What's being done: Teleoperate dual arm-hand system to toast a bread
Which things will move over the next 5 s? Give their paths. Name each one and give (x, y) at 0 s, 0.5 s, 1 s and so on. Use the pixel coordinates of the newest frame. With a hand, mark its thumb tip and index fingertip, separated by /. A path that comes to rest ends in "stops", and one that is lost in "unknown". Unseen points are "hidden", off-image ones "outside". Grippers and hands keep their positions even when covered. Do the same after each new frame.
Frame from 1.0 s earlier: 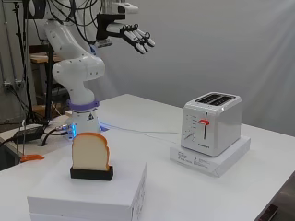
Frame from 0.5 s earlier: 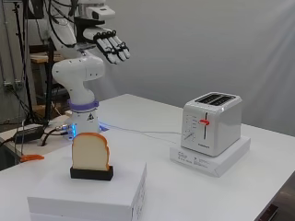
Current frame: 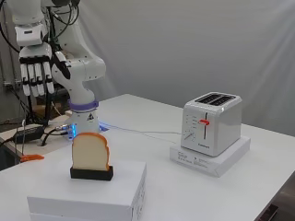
slice of bread: (91, 154) (91, 154) (91, 154) (91, 154) (94, 144) (139, 108) (233, 75) (229, 86) (225, 87) (221, 88) (219, 88)
five-fingered robot hand: (69, 78)/(52, 93) (70, 118)/(48, 142) (88, 131)/(76, 161) (98, 133)/(92, 160) (95, 123)/(92, 131) (134, 89)/(136, 89) (224, 63)/(232, 67) (220, 77)/(233, 78) (217, 77)/(229, 78) (213, 77)/(225, 78) (212, 77)/(224, 78)

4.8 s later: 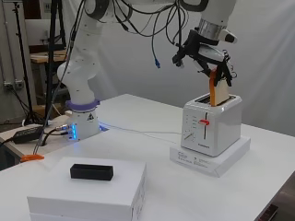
slice of bread: (219, 89) (220, 87) (221, 95) (221, 99) (221, 99) (221, 99) (221, 99) (221, 99) (221, 100) (220, 104) (220, 108)
red toaster lever: (204, 122) (204, 122) (204, 123) (204, 123) hidden hidden (204, 123) (204, 123) hidden hidden (201, 135)
five-fingered robot hand: (211, 77)/(223, 78) (213, 76)/(225, 76) (231, 62)/(246, 69) (222, 86)/(237, 94) (205, 119)/(220, 127) (195, 128)/(209, 134) (189, 127)/(199, 130) (193, 125)/(202, 128) (199, 120)/(211, 122) (202, 107)/(217, 110) (206, 94)/(224, 97)

